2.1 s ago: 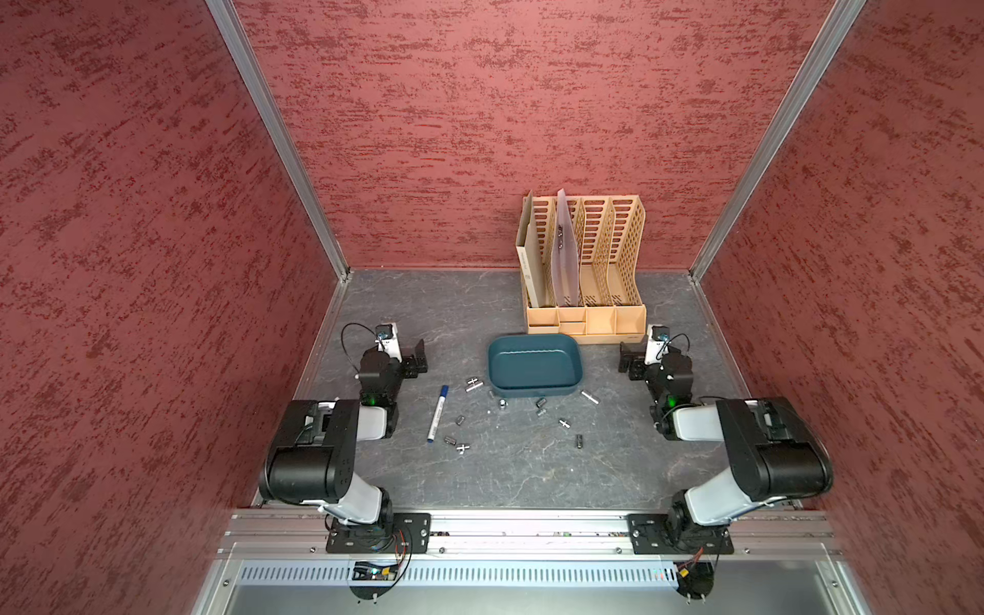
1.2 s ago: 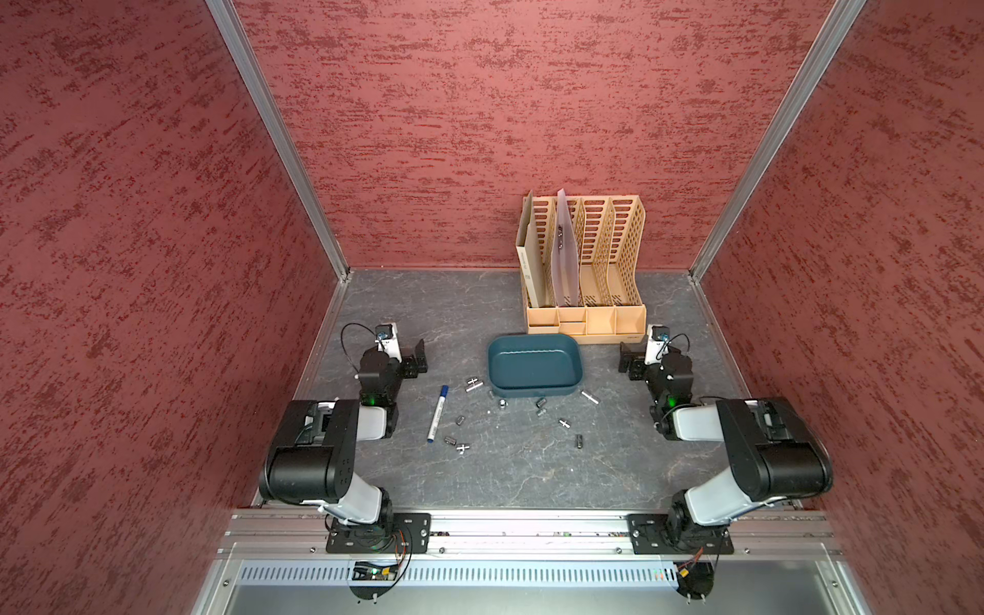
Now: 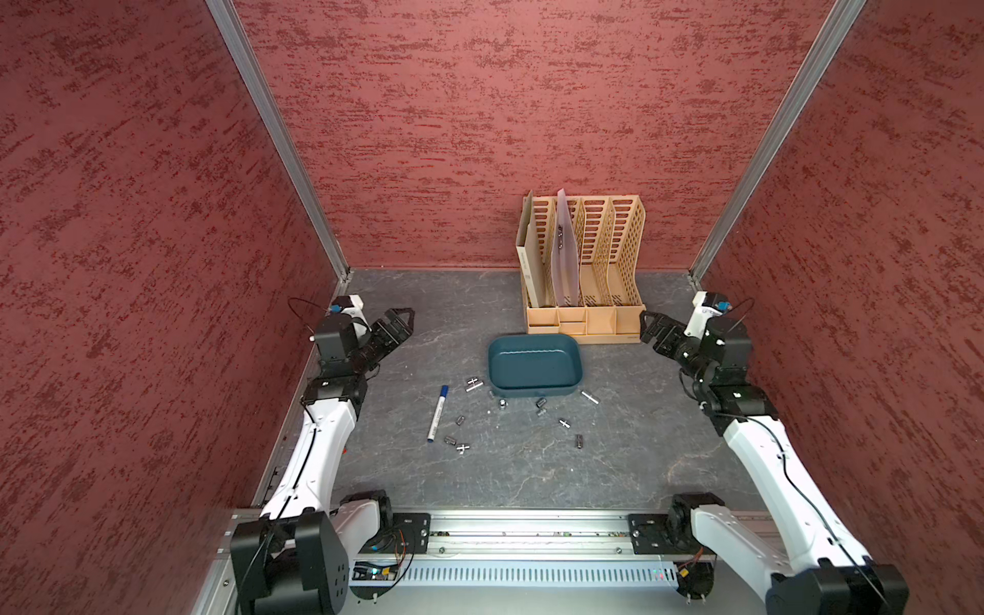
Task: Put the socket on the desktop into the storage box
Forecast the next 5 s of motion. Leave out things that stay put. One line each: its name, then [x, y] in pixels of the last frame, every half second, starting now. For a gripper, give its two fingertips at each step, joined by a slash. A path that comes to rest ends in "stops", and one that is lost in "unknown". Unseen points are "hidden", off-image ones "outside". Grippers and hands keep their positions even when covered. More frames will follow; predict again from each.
robot's left gripper: [389, 331]/[412, 311] [454, 377]/[479, 365] [482, 425]/[511, 419] [485, 425]/[514, 420] [483, 429]/[512, 423] [483, 429]/[512, 422] [483, 428]/[512, 422] [488, 421]/[517, 414] [500, 401]/[529, 395] [494, 401]/[523, 393] [489, 404]/[518, 396]
robot's right gripper: [643, 313]/[675, 328] [612, 360]/[634, 371] [599, 387]/[617, 391] [588, 395]/[605, 396] [587, 397]/[598, 397] [589, 400]/[598, 399] [591, 399]/[597, 398] [592, 376]/[598, 376] [569, 366]/[574, 366] [563, 372]/[568, 372] [561, 372]/[568, 373]

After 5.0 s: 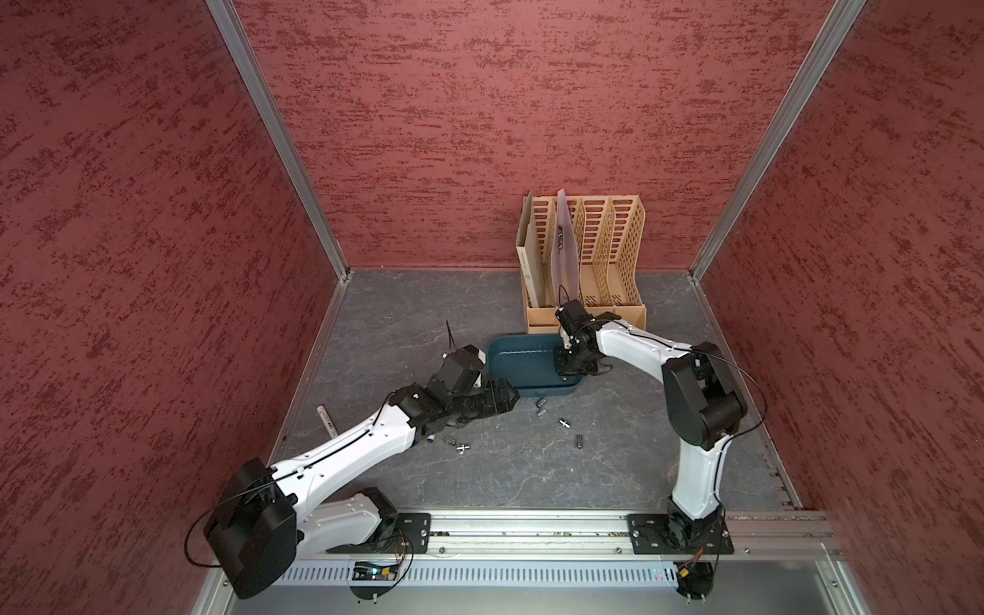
robot's left gripper: [489, 404]/[518, 396] [488, 405]/[517, 397] [500, 418]/[529, 414] [512, 436]/[542, 437] [506, 446]/[536, 449] [504, 446]/[535, 449] [502, 448]/[532, 451] [501, 444]/[531, 445] [491, 427]/[520, 421] [489, 406]/[515, 398] [485, 404]/[511, 394]
robot's right gripper: [561, 372]/[568, 373] [559, 369]/[571, 370] [564, 356]/[578, 357] [584, 401]/[599, 402] [581, 430]/[595, 431] [574, 440]/[587, 441] [574, 441]/[582, 441] [574, 438]/[581, 438] [561, 405]/[567, 405] [555, 375]/[561, 375] [558, 371]/[564, 371]

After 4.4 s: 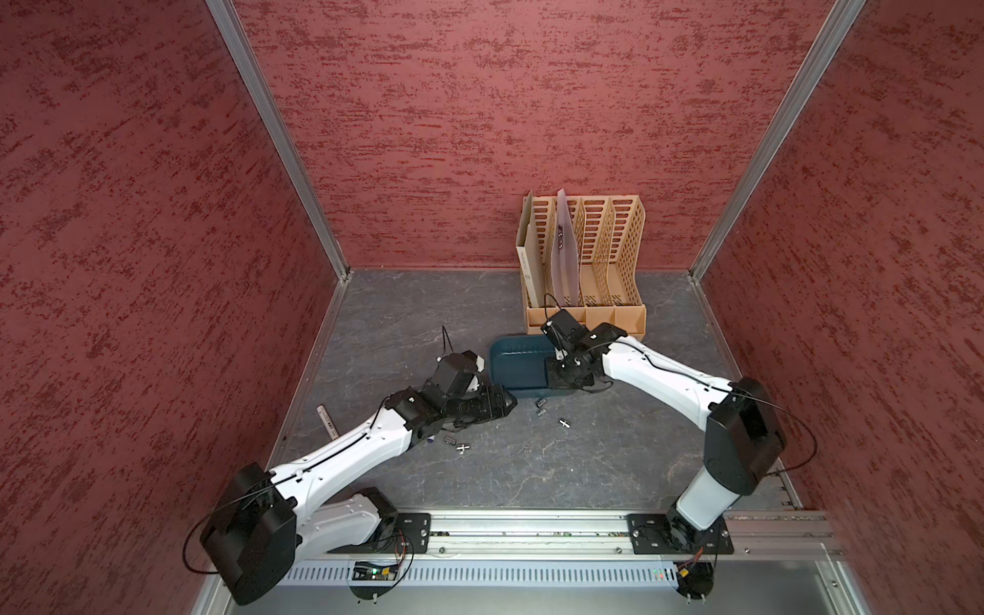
robot's left gripper: [489, 411]/[516, 403] [485, 405]/[512, 395] [483, 405]/[510, 394] [482, 407]/[509, 397] [480, 410]/[506, 400] [480, 422]/[507, 413] [498, 436]/[527, 432] [499, 443]/[528, 439] stops
robot's right gripper: [555, 382]/[561, 382] [557, 369]/[563, 369] [558, 371]/[564, 371] [555, 370]/[565, 371] [555, 364]/[566, 365] [557, 373]/[571, 373] [571, 399]/[586, 399] [566, 412]/[581, 411] [559, 420]/[574, 418] [559, 425]/[570, 423] [561, 425]/[567, 424]

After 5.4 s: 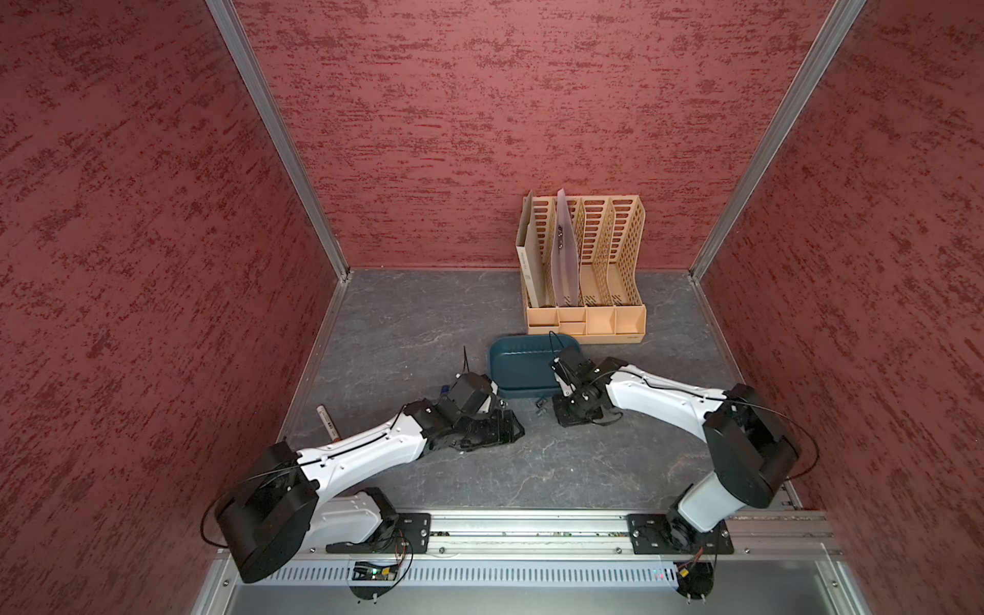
robot's left gripper: [496, 439]/[523, 433] [487, 421]/[513, 412] [486, 407]/[511, 395] [486, 402]/[511, 390] [486, 401]/[512, 389] [487, 400]/[512, 389] [486, 400]/[511, 389] [477, 401]/[503, 389] [454, 416]/[481, 403] [435, 448]/[459, 432] [438, 450]/[456, 438]
robot's right gripper: [561, 421]/[567, 420] [549, 390]/[555, 390] [543, 374]/[550, 373] [548, 368]/[554, 368] [552, 368]/[559, 369] [552, 370]/[561, 370] [552, 369]/[562, 369] [551, 357]/[562, 358] [550, 367]/[562, 367] [538, 402]/[550, 400] [538, 409]/[551, 407]

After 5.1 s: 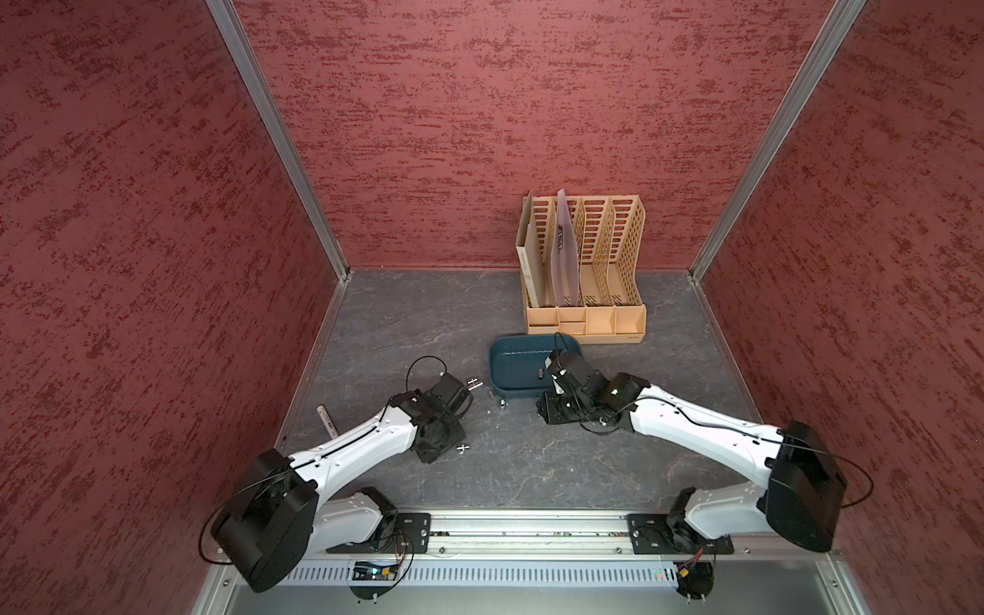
robot's left gripper: [439, 450]/[456, 438] [440, 446]/[453, 437] [448, 441]/[453, 437] [445, 435]/[451, 431] [464, 395]/[469, 392] [490, 362]/[495, 359] [507, 350]/[512, 348] [504, 355]/[509, 353] [500, 356]/[511, 352] [501, 352]/[517, 348] [505, 367]/[526, 363]

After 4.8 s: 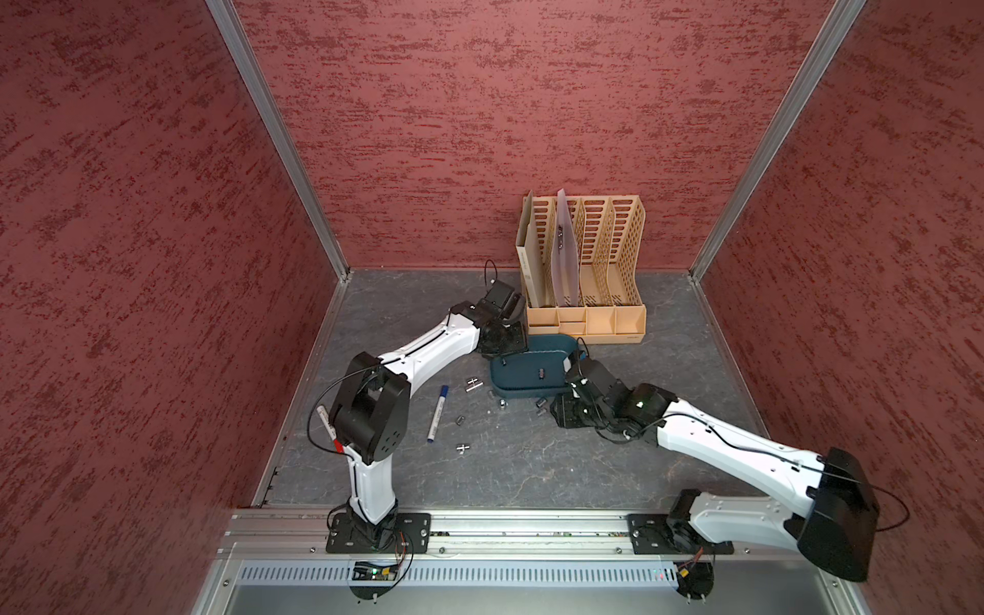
robot's left gripper: [506, 351]/[527, 346] [497, 392]/[518, 388] [486, 416]/[507, 411] [480, 428]/[500, 422] [479, 430]/[499, 423] [479, 429]/[499, 423] [480, 428]/[500, 421] [495, 412]/[515, 405] [505, 403]/[525, 396] [502, 405]/[522, 397] [495, 409]/[515, 401]
robot's right gripper: [551, 409]/[569, 408] [549, 410]/[567, 408] [540, 414]/[558, 412] [538, 420]/[555, 416] [533, 416]/[550, 411] [535, 414]/[545, 411] [536, 411]/[545, 408] [547, 395]/[557, 394] [555, 371]/[565, 371] stops

